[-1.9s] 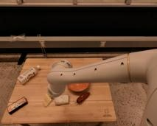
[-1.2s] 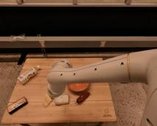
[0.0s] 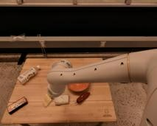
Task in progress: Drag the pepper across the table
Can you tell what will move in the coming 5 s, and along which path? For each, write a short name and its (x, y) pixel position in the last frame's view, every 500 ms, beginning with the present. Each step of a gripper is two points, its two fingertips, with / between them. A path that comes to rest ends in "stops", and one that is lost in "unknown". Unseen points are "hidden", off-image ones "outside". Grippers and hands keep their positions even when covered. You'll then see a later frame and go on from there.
robot's right gripper: (46, 106)/(61, 92) (46, 106)/(61, 92) (49, 104)/(65, 92) (62, 103)/(77, 95) (70, 101)/(85, 94) (72, 102)/(88, 97) (72, 105)/(89, 100) (72, 106)/(88, 103) (77, 105)/(85, 104) (81, 104)/(82, 104) (83, 106)/(84, 106)

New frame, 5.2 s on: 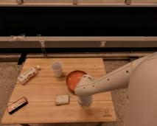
robot's right gripper: (85, 107)/(86, 107) (87, 111)/(89, 111) (80, 110)/(93, 109) (77, 106)/(95, 104) (75, 104)/(93, 102) (75, 104)/(92, 102) (80, 104)/(92, 103) (85, 104)/(88, 104) (87, 105)/(88, 105) (90, 109)/(91, 109) (83, 114)/(84, 114)

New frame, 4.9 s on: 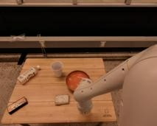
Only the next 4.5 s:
white rectangular sponge: (62, 100) (62, 100) (58, 99) (52, 98) (48, 97) (46, 97) (44, 97) stops
robot's right gripper: (86, 114)/(87, 113) (74, 114)/(75, 114) (67, 112)/(68, 112) (61, 111)/(63, 110) (57, 109)/(58, 109) (54, 108)/(55, 107) (53, 109)/(56, 106) (54, 111)/(64, 99) (55, 110)/(69, 97) (55, 110)/(68, 97)

